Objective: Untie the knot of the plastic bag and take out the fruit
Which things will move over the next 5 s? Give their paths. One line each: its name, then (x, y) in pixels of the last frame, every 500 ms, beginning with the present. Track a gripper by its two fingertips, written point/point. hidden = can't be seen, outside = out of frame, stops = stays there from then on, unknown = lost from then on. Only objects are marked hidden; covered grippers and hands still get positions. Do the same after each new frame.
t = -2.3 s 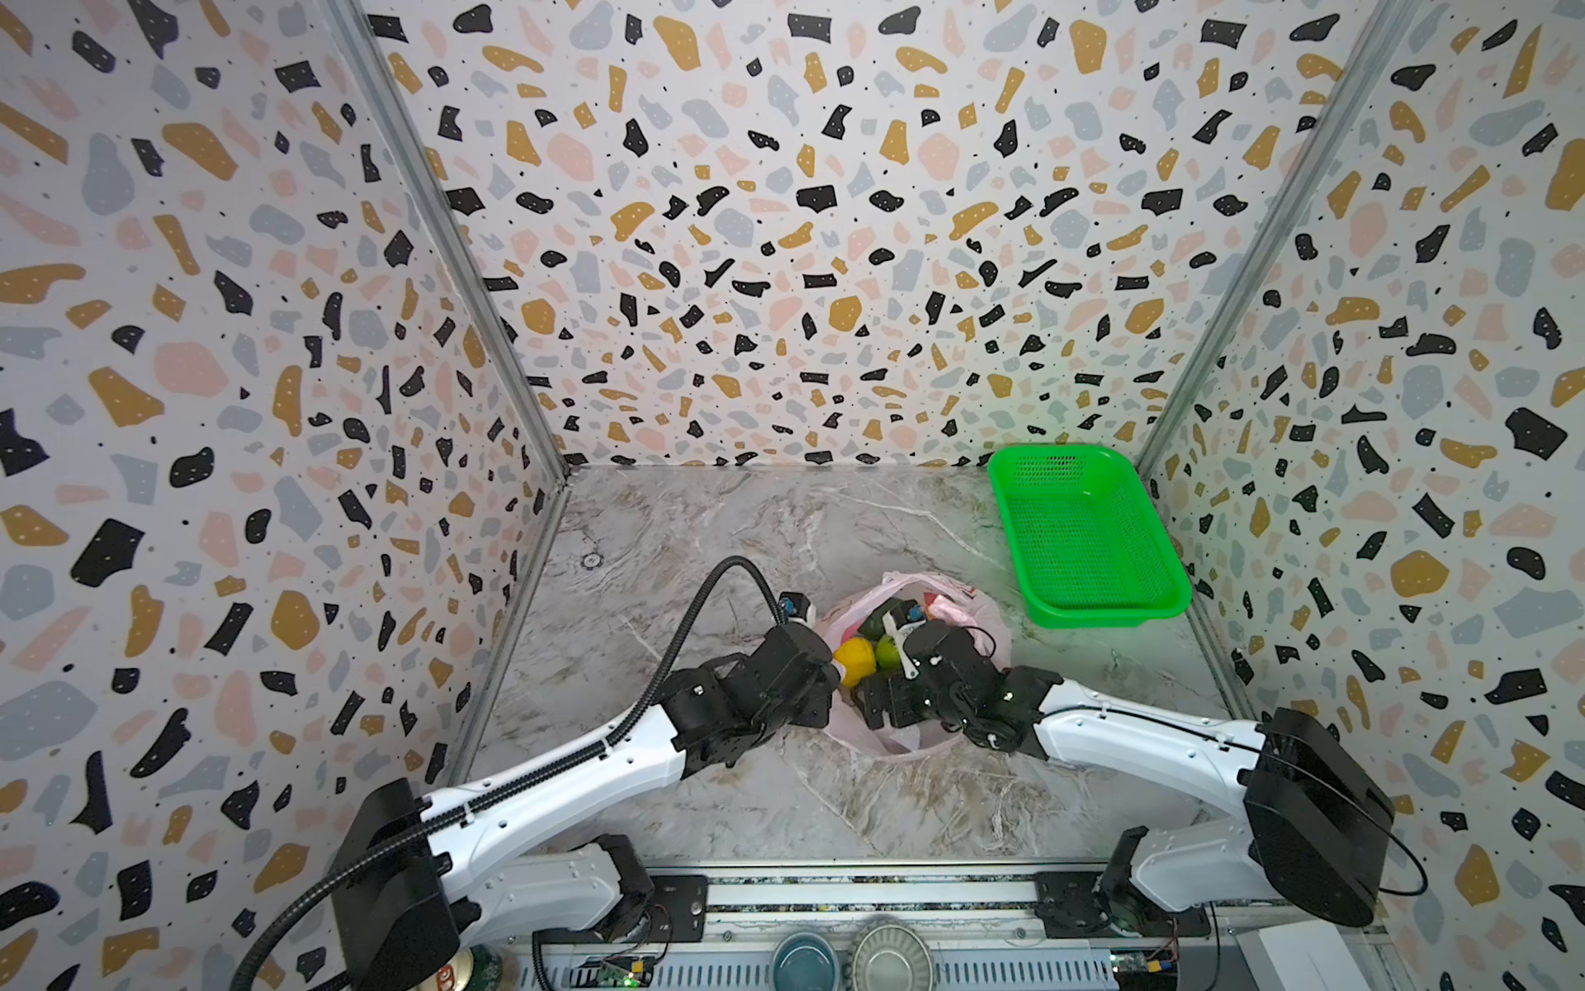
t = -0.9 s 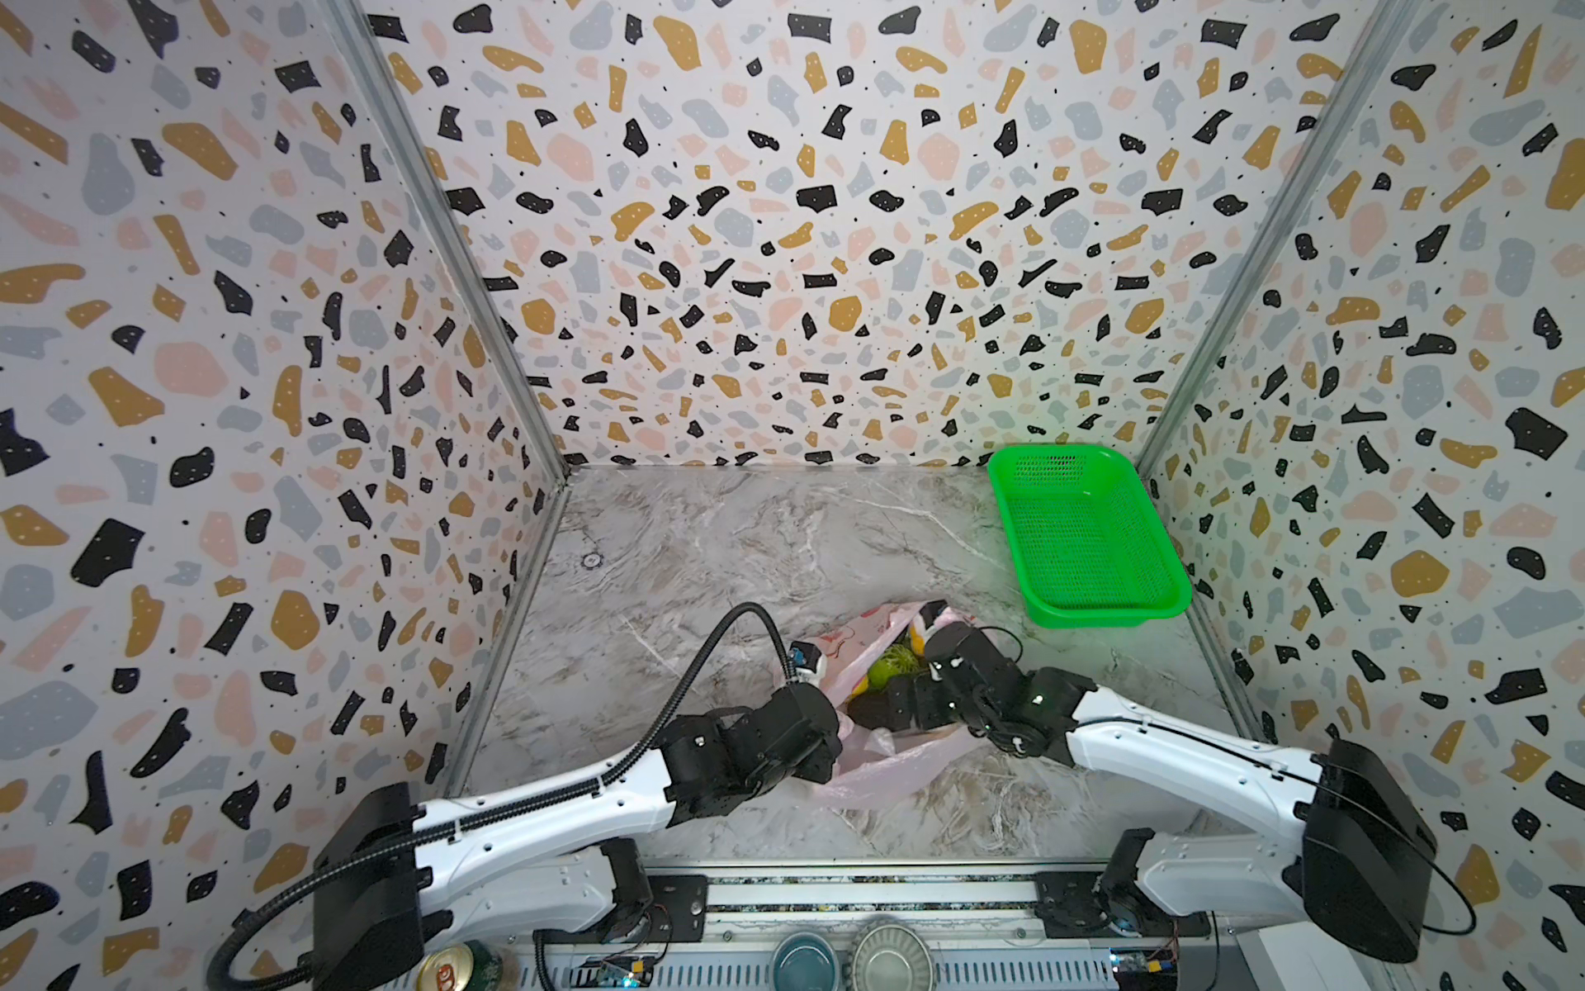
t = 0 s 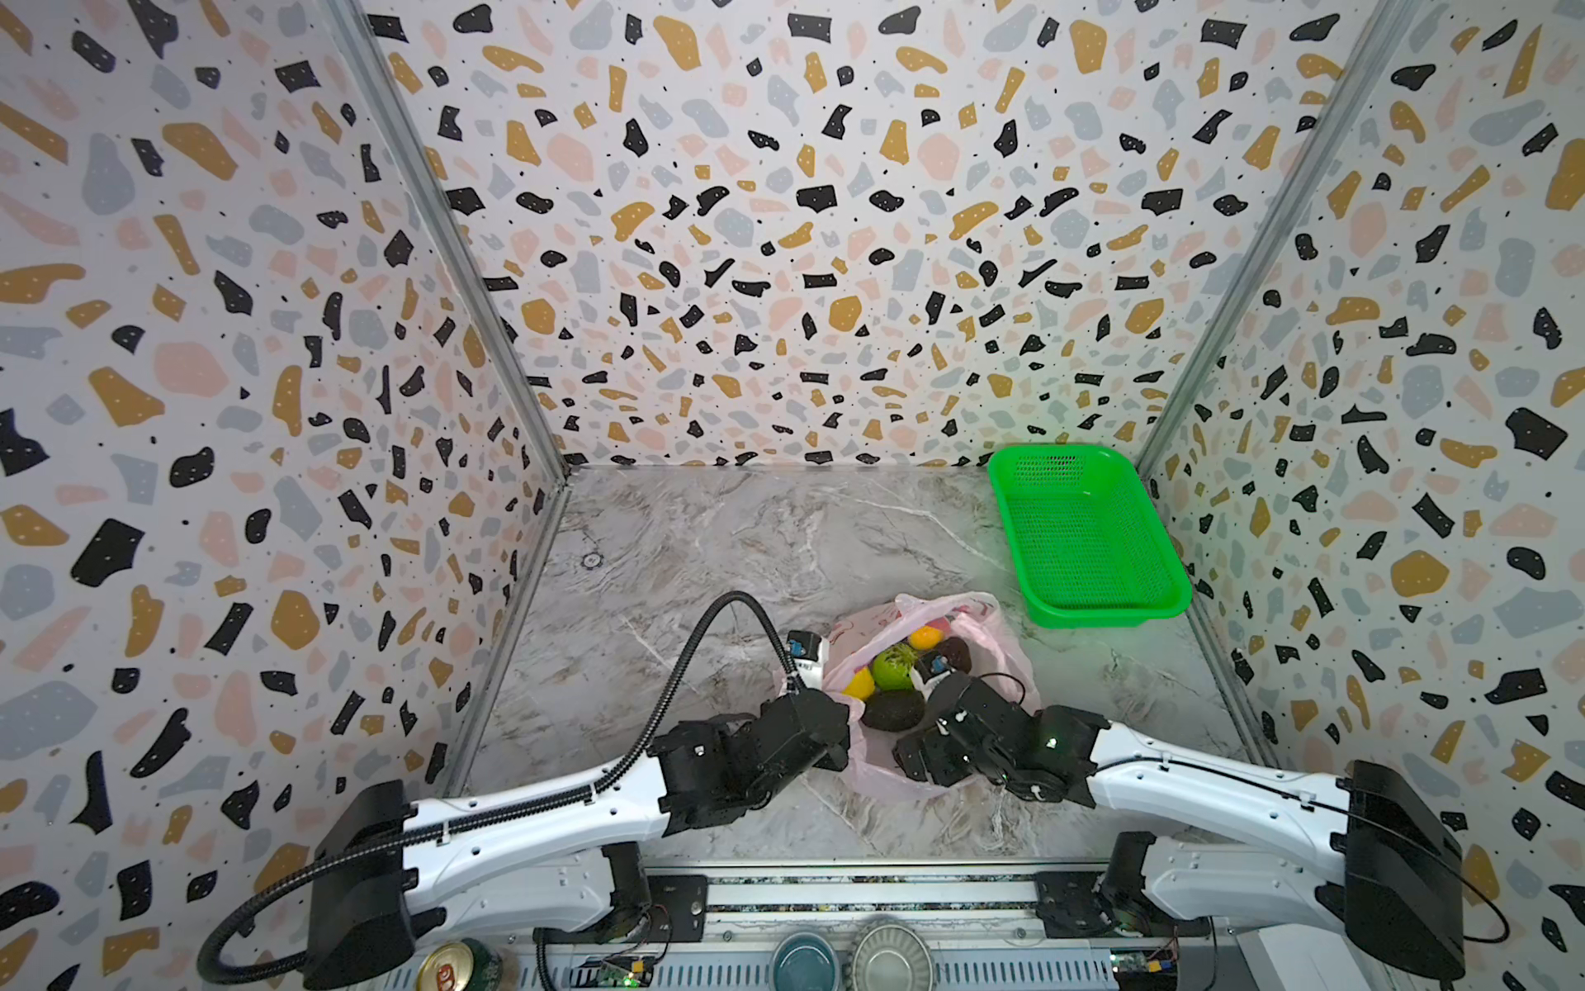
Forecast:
pink plastic bag: (924, 689) (913, 715) (907, 727) (909, 721) (909, 704) stops
dark brown avocado: (892, 709) (884, 722) (873, 724) (869, 726) (869, 722) (867, 717) (862, 709) (865, 717) (868, 725) (896, 682) (941, 604)
left gripper: (840, 711)/(847, 718) (825, 726)/(832, 733) (823, 731)/(830, 738) (825, 731)/(832, 738) (817, 721)/(825, 729) (815, 721)/(822, 729) (815, 738)/(822, 746) (817, 734)/(824, 742) (819, 730)/(826, 737) (824, 726)/(831, 734) (831, 723)/(838, 730)
right gripper: (896, 756)/(919, 780) (898, 782)/(919, 806) (871, 774)/(891, 804) (857, 733)/(877, 766) (857, 721)/(881, 753) (854, 715)/(878, 748) (847, 704)/(874, 743) (849, 711)/(876, 748) (851, 718)/(878, 754) (880, 681)/(907, 699) (928, 615)/(953, 604)

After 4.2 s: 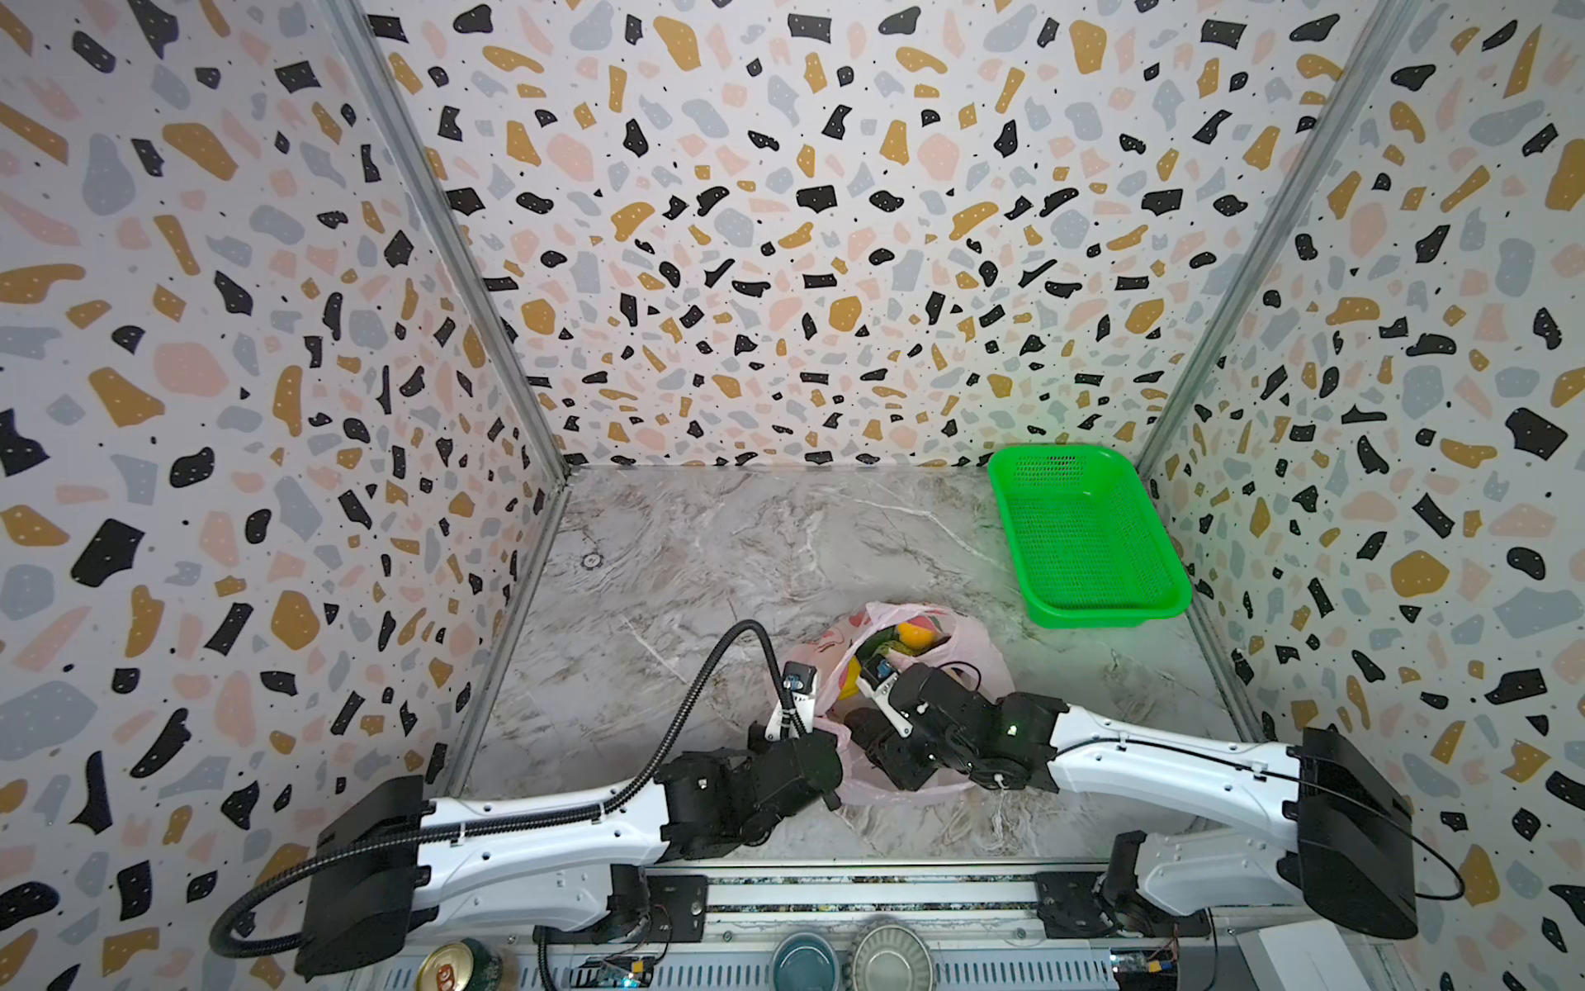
dark brown avocado: (869, 728) (914, 651) (959, 573) (1041, 528) (1050, 547) (1045, 570) (1048, 572) hidden (1048, 572) stops
right gripper: (852, 721)/(879, 756) (899, 655)/(925, 661) (946, 588)/(972, 566) (1029, 544)/(1051, 517) (1037, 555)/(1062, 542) (1029, 567)/(1056, 568) (1002, 537)/(1030, 524) (892, 664)/(932, 695) (878, 689)/(903, 714) (929, 634)/(938, 661) (903, 658)/(915, 690)

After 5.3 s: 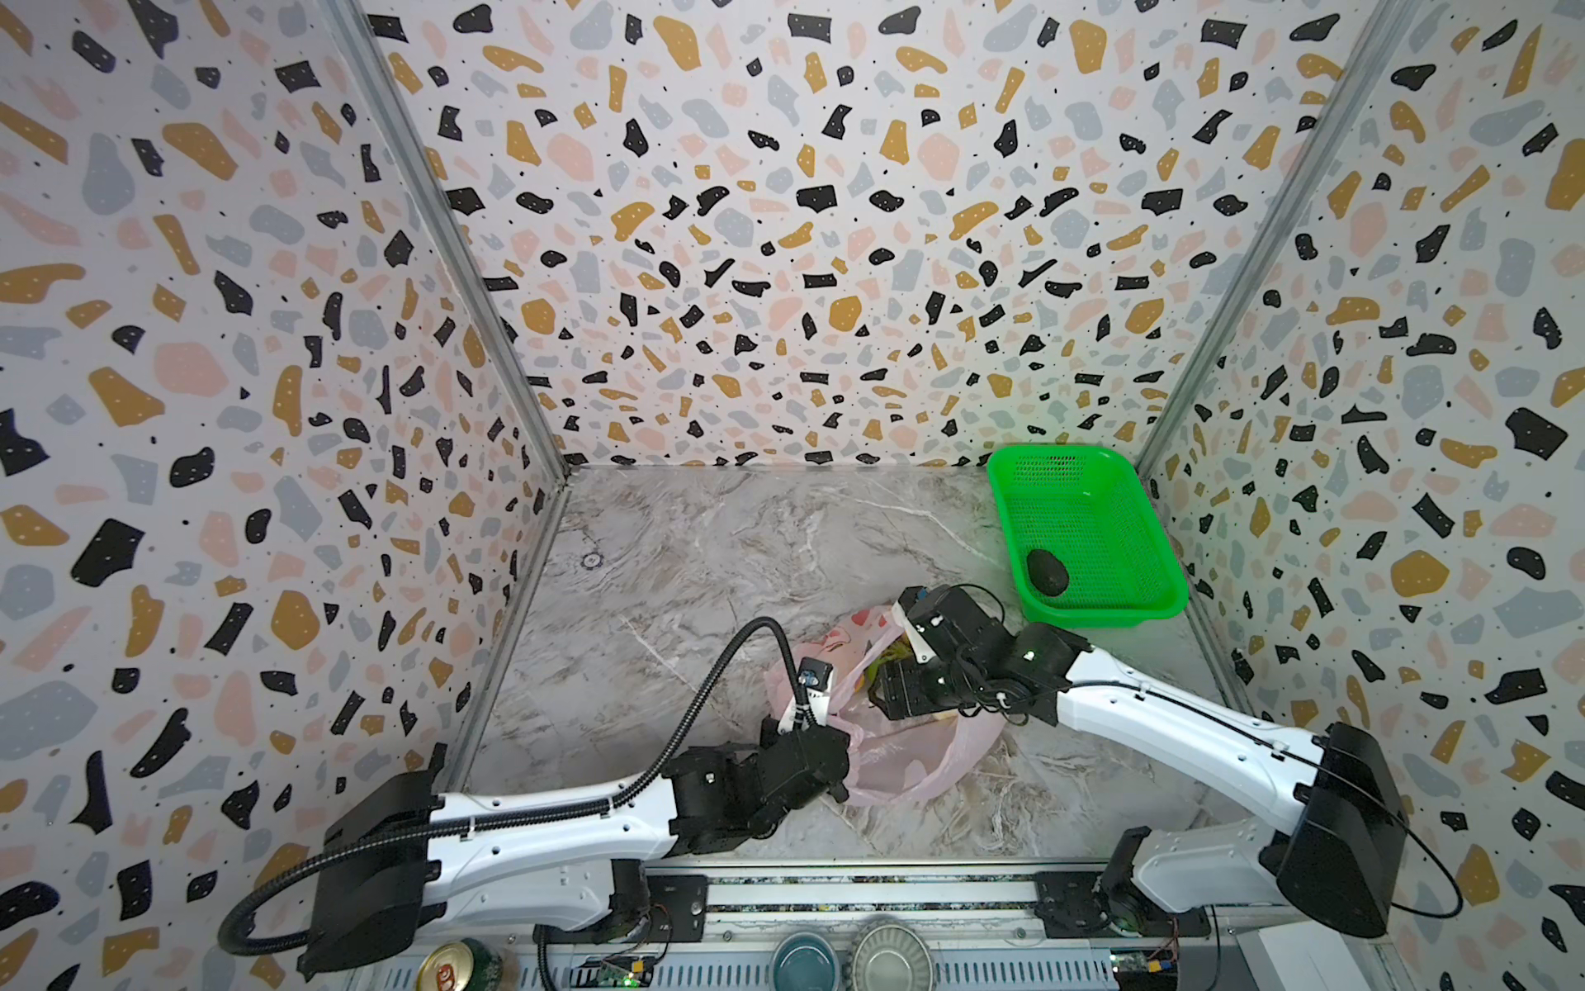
light green round fruit: (887, 669) hidden hidden hidden hidden (915, 659) (1017, 556) (1067, 535) hidden hidden hidden
right gripper: (872, 681)/(884, 714) (864, 661)/(872, 694) (864, 659)/(872, 689) (864, 661)/(872, 691) (867, 686)/(874, 718) (895, 667)/(925, 665) (998, 563)/(1027, 543) (1050, 541)/(1078, 521) (1052, 532)/(1079, 512) (1039, 542)/(1066, 526) (970, 624)/(999, 632)

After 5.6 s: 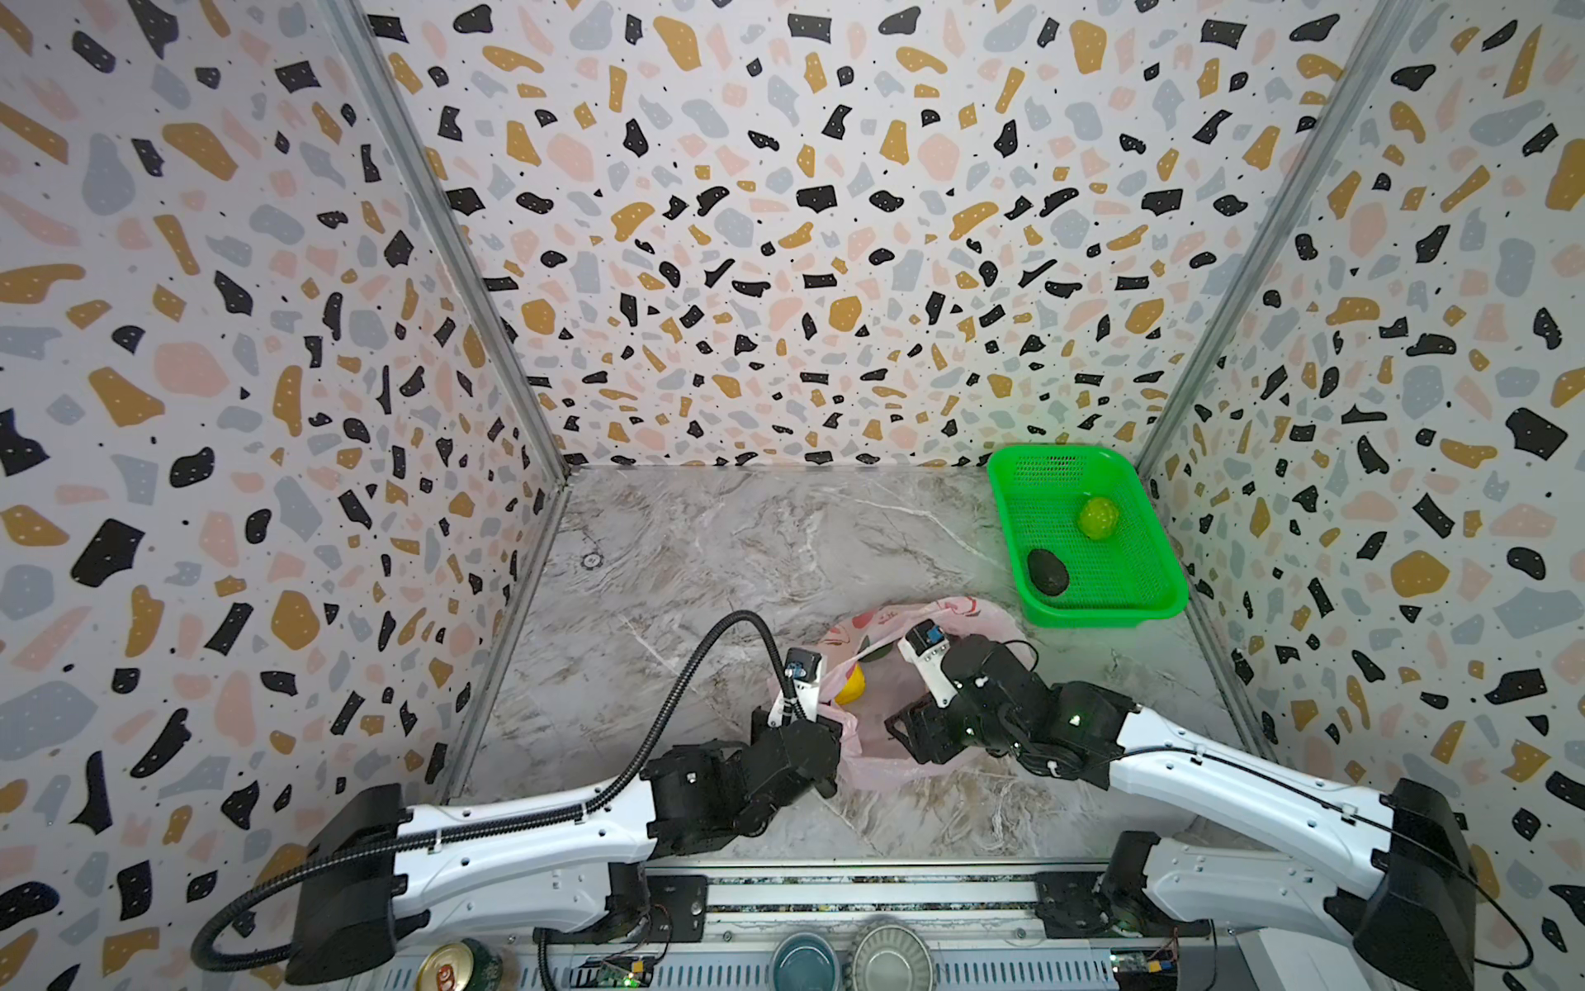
yellow fruit: (849, 684) (847, 682) (844, 674) hidden hidden hidden (862, 681) (872, 671) (925, 599) hidden hidden
right gripper: (887, 723)/(919, 758) (870, 741)/(897, 775) (833, 691)/(848, 720) (825, 681)/(835, 709) (830, 679)/(835, 709) (834, 683)/(848, 695) (844, 699)/(874, 669) (854, 689)/(884, 659) (905, 613)/(939, 591) (986, 570)/(1016, 556) (1070, 562)/(1092, 550)

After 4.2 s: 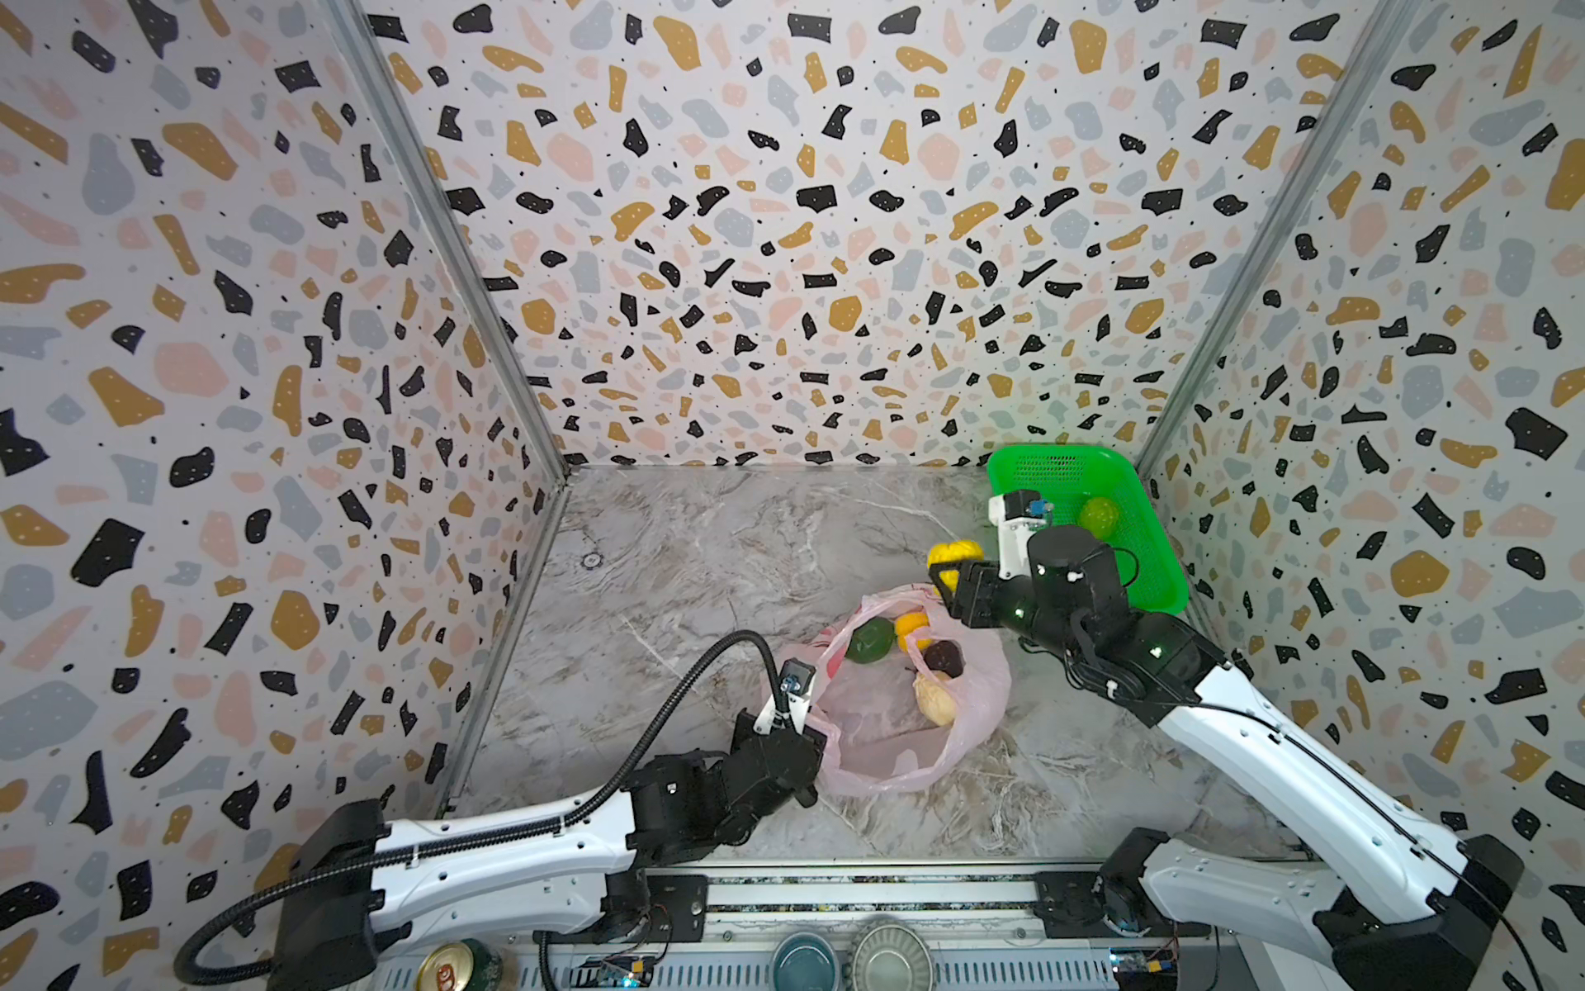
yellow fruit: (956, 562) hidden hidden (1087, 576) (1087, 575) hidden (1087, 575) stops
dark green avocado: (869, 639) (869, 639) (869, 639) (869, 639) (869, 640) (869, 642) (869, 643) (872, 646) hidden hidden (827, 642)
right gripper: (936, 575)/(971, 560) (1020, 567)/(1047, 554) (1069, 559)/(1093, 545) (1066, 551)/(1094, 533) (1024, 561)/(1053, 556) (921, 600)/(956, 634) (868, 693)/(907, 731) (846, 749)/(879, 783) (829, 729)/(849, 764) (809, 697)/(821, 731) (795, 684)/(802, 714)

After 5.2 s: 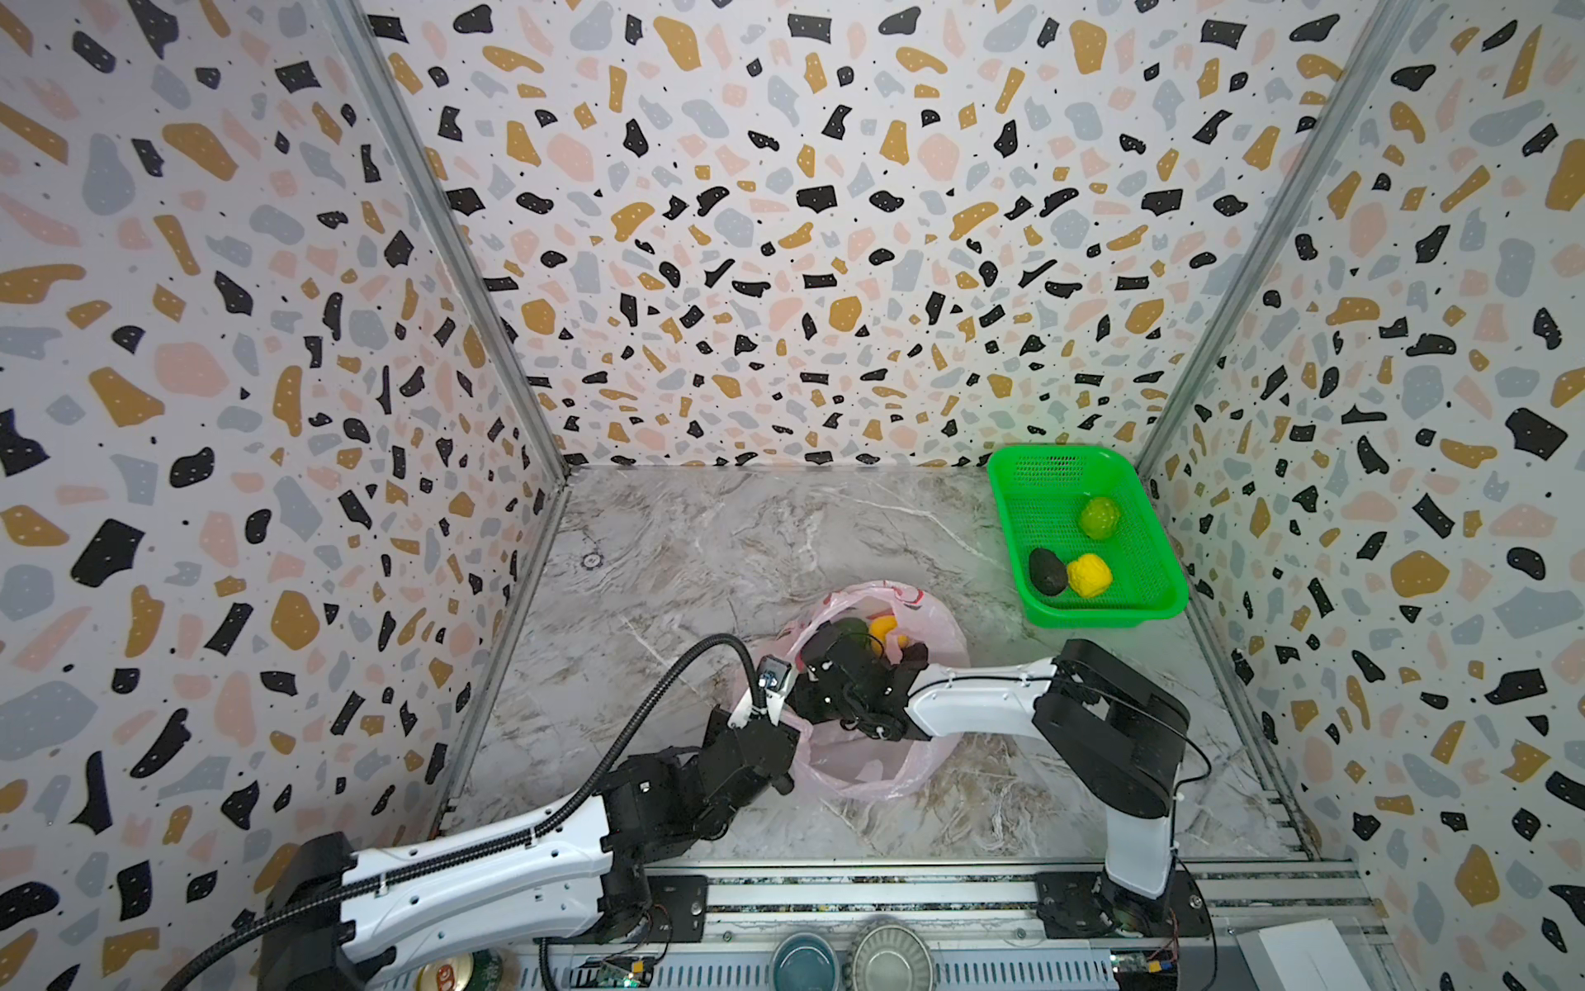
small orange tangerine: hidden hidden (807, 691) hidden hidden (858, 675) (950, 605) (1032, 545) (1042, 514) (1020, 511) (1020, 513)
right gripper: (795, 684)/(802, 714) (807, 674)/(812, 706) (807, 674)/(812, 704) (801, 675)/(803, 705) (812, 679)/(815, 709) (848, 664)/(863, 694) (940, 591)/(957, 623) (1024, 531)/(1038, 561) (1037, 502)/(1047, 528) (1032, 498)/(1032, 528) (1028, 495)/(1025, 528)

